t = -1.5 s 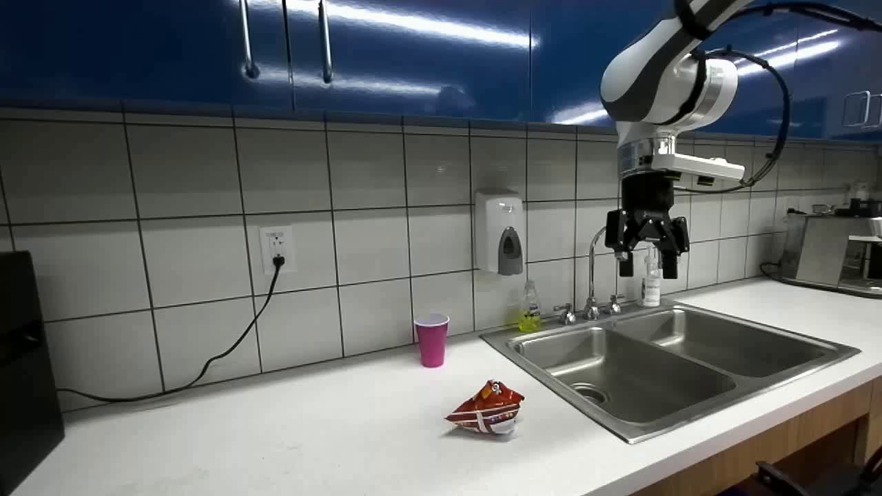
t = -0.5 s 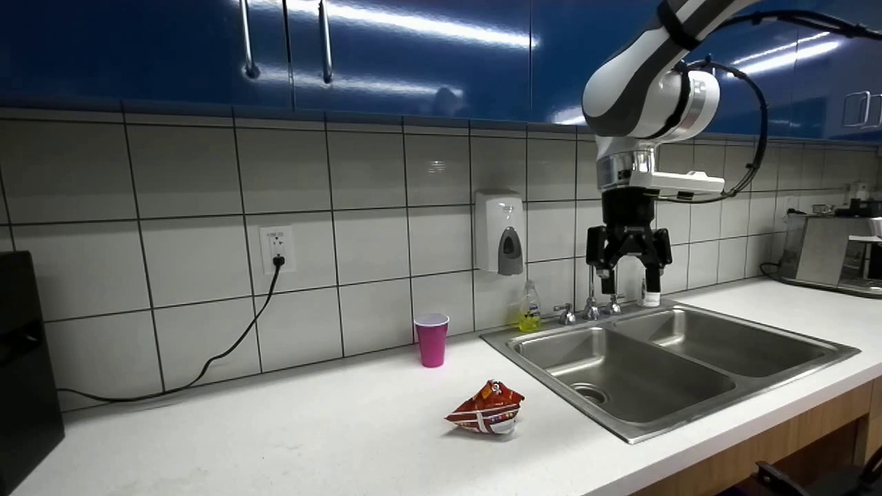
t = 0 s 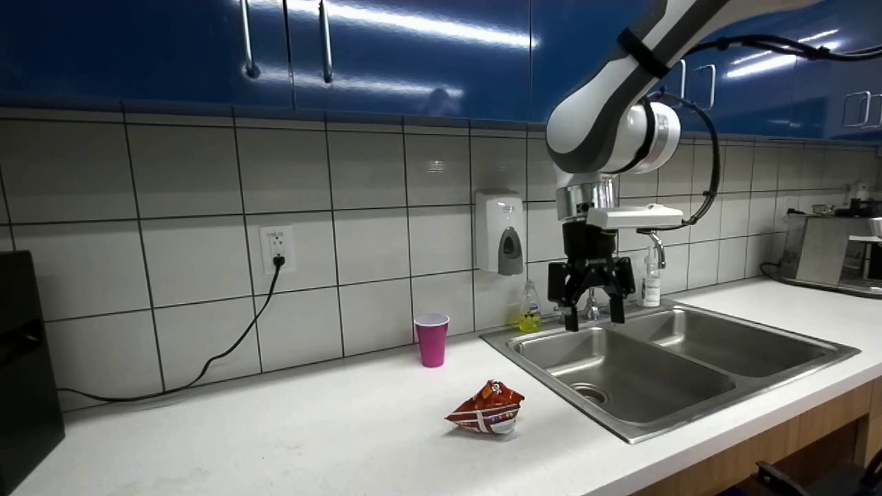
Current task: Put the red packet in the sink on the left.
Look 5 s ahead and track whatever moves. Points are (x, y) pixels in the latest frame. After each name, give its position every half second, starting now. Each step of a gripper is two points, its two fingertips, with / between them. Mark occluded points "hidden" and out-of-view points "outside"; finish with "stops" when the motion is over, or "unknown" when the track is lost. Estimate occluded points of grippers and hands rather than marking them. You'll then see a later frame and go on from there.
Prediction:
gripper: (615, 322)/(576, 330) (585, 349)/(546, 359) (550, 360)/(509, 369) (525, 369)/(482, 377) (509, 374)/(466, 381) (507, 377)/(464, 384) (511, 374)/(467, 381) (516, 376)/(472, 384) stops

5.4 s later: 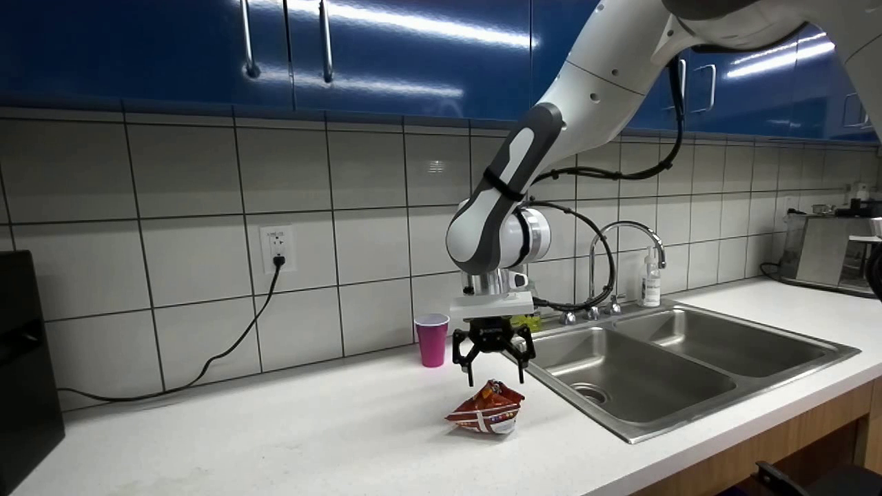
red snack packet: (488, 409) (488, 409) (488, 409) (488, 409) (488, 409) (489, 410) (485, 409) (480, 403) (478, 393) (489, 382) (507, 373)
gripper: (519, 381)/(474, 385) (520, 380)/(474, 384) (520, 378)/(475, 380) (516, 390)/(471, 391) (511, 394)/(467, 395) (498, 401)/(479, 401) (486, 399)/(485, 399) (482, 395)/(481, 395) (476, 381)/(475, 381) (486, 374)/(486, 374) (502, 358)/(502, 358)

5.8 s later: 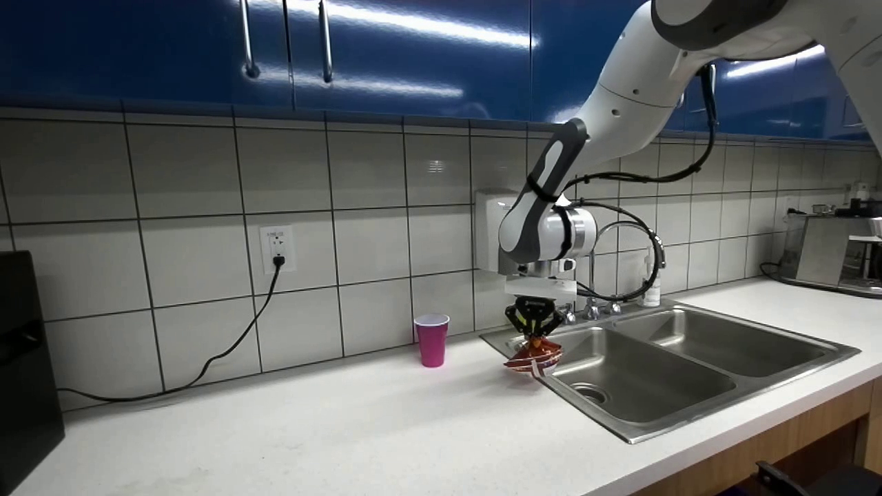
red snack packet: (535, 357) (564, 355) (593, 353) (612, 365) (617, 383) (619, 401) (618, 414) stops
gripper: (532, 350)/(531, 350) (562, 341)/(561, 341) (591, 344)/(590, 344) (612, 355)/(611, 355) (617, 375)/(616, 375) (614, 393)/(614, 392) (609, 409)/(609, 409) (612, 413)/(598, 408) (619, 410)/(585, 398) (615, 393)/(578, 381) (621, 383)/(582, 375)

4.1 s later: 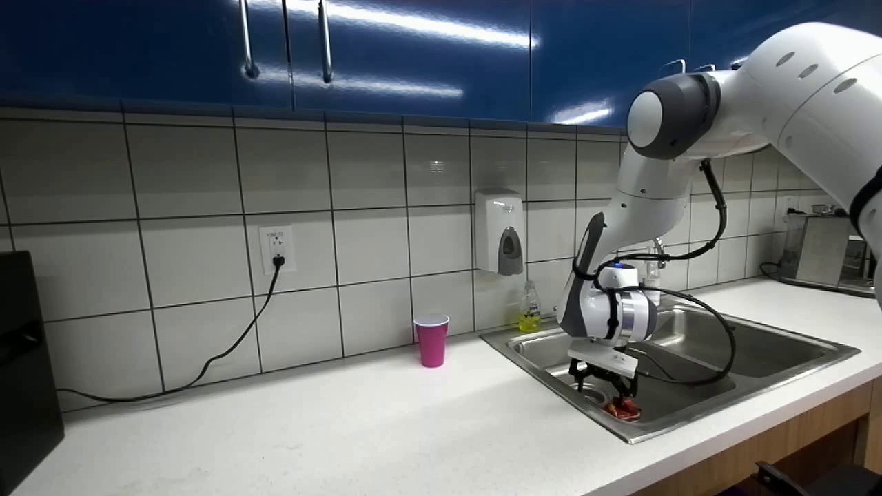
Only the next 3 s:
gripper: (619, 406)/(582, 393) (616, 389)/(579, 377) (619, 382)/(579, 376) (614, 376)/(574, 376) (603, 366)/(565, 371) (595, 363)/(557, 370) (599, 374)/(560, 385)

